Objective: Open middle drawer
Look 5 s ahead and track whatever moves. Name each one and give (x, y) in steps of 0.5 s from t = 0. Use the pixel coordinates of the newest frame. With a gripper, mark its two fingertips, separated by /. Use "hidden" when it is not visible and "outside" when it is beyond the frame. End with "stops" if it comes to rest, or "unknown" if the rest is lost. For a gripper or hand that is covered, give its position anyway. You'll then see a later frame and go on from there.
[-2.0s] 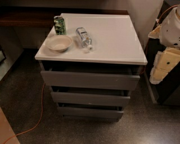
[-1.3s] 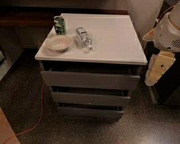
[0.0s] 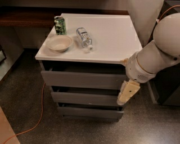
robot gripper: (120, 61)/(120, 104) (113, 64)/(111, 103) (109, 66)/(108, 104) (108, 78)/(109, 115) (107, 86)/(110, 122) (108, 91)/(112, 124) (109, 93)/(114, 123) (108, 93)/(113, 122) (107, 93)/(112, 122) (107, 92)/(112, 119) (108, 91)/(113, 117)

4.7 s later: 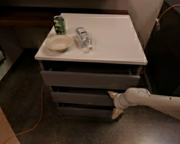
gray drawer: (90, 96) (90, 96) (90, 96) (90, 96) (90, 96) (90, 99) (90, 101) stops
robot gripper: (108, 92)/(113, 118) (108, 91)/(113, 117) (107, 90)/(111, 115) (105, 91)/(109, 113) (104, 94)/(105, 109) (104, 99)/(105, 107) (104, 102)/(105, 109) (104, 104)/(105, 111) stops

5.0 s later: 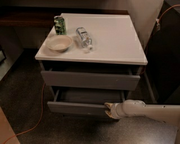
gray drawer: (90, 102) (90, 102) (90, 102) (90, 102) (90, 103) (89, 104) (89, 105) stops
robot gripper: (104, 104)/(105, 111) (105, 104)/(106, 116) (105, 104)/(106, 120) (105, 104)/(106, 122) (105, 107)/(105, 118) (104, 109)/(104, 116) (104, 112)/(103, 118) (103, 113)/(103, 120) (102, 110)/(102, 122) (99, 102)/(99, 125) (96, 94)/(97, 121)

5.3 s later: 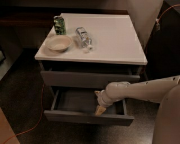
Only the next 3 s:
gray drawer: (89, 106) (89, 106) (89, 106) (89, 106) (89, 106) (89, 107) (89, 110)
robot gripper: (95, 92)/(96, 115) (95, 97)/(96, 107) (97, 102)/(98, 104) (99, 105)/(100, 107) (100, 108)/(101, 110) (101, 112)/(101, 114) (102, 116)/(102, 118)

